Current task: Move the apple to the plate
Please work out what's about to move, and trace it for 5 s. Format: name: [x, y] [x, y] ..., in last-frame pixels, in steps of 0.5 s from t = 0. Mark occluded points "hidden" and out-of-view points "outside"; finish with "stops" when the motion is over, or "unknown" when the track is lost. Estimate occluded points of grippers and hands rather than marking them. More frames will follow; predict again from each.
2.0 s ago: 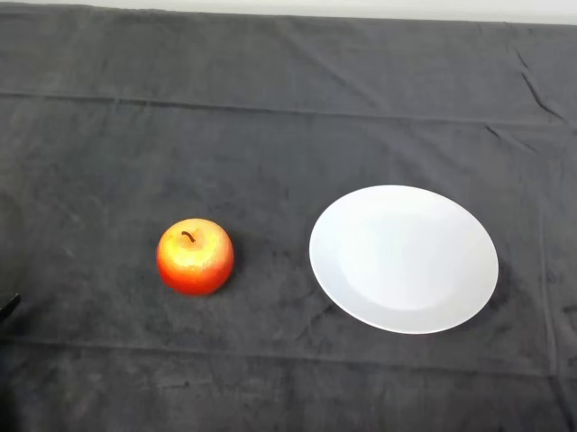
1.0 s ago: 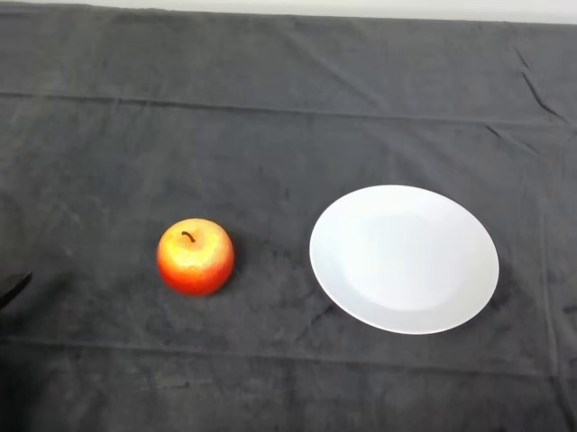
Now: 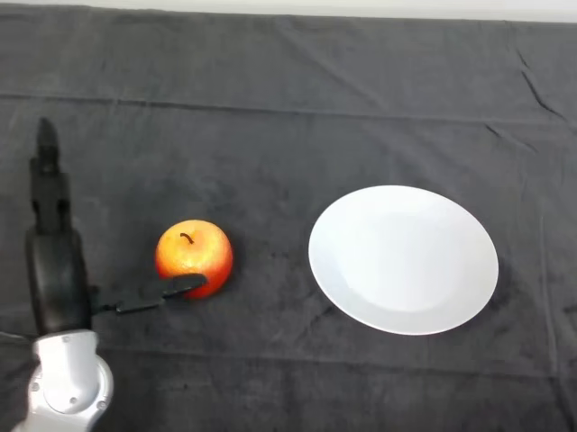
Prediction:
red and yellow apple: [195, 257] [195, 257] [195, 257] [195, 257] [201, 261] [203, 234] [234, 195] [312, 217] [355, 242] [378, 243] [376, 253]
robot's left hand: [120, 213] [170, 237] [196, 235] [196, 251] [222, 261] [225, 235] [249, 200] [330, 222] [371, 245] [395, 251] [387, 237]

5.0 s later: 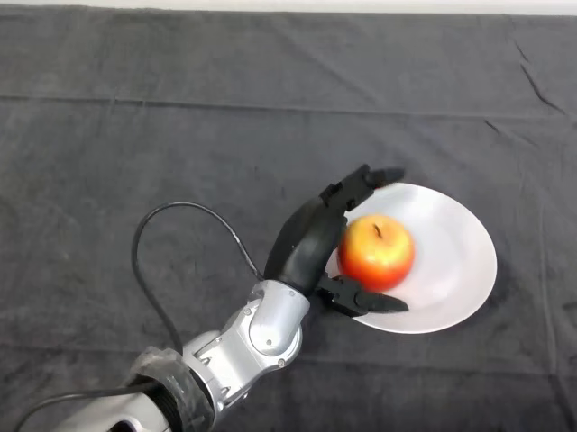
robot's left hand: [387, 237] [348, 222] [266, 115] [80, 119] outside outside outside outside outside outside outside

